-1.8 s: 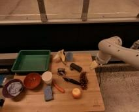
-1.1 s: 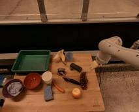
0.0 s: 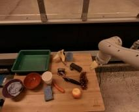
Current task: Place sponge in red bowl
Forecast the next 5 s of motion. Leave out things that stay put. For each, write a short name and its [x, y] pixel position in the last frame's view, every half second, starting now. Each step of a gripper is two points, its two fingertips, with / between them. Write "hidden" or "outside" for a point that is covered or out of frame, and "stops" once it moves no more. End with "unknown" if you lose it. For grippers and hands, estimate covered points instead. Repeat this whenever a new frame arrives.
robot's right gripper: [91, 69]/[103, 62] [83, 72]/[94, 64] [71, 80]/[81, 69] [71, 80]/[81, 69] [62, 85]/[69, 72] [51, 90]/[58, 75] [51, 91]/[57, 76] [46, 96]/[52, 81] [46, 97]/[51, 82] [45, 99]/[50, 84] [43, 101]/[48, 86]

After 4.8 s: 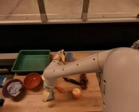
blue sponge: [49, 93] [50, 92] [50, 91] [51, 91] [51, 90] [51, 88] [49, 82] [47, 76] [45, 72] [44, 71] [43, 70]
robot's right gripper: [44, 100]/[49, 85] [42, 101]/[48, 87] [43, 101]/[49, 87] [45, 99]/[49, 90] [47, 94]/[47, 93] [47, 90]/[47, 89] [48, 84]/[48, 83] [44, 78]/[44, 77] [42, 75]/[42, 74] [43, 74]/[43, 73] [40, 72]/[40, 71]

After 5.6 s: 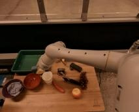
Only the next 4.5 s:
blue sponge: [39, 70] [35, 70] [32, 71] [30, 72] [29, 74] [27, 75] [27, 75] [27, 75] [30, 77] [35, 81]
robot's right gripper: [36, 72]/[36, 71] [33, 73]/[33, 72] [29, 74]/[29, 73] [25, 79]/[25, 77] [25, 79]/[24, 77] [25, 79]/[24, 77] [25, 81]/[24, 76] [26, 84]/[23, 72] stops

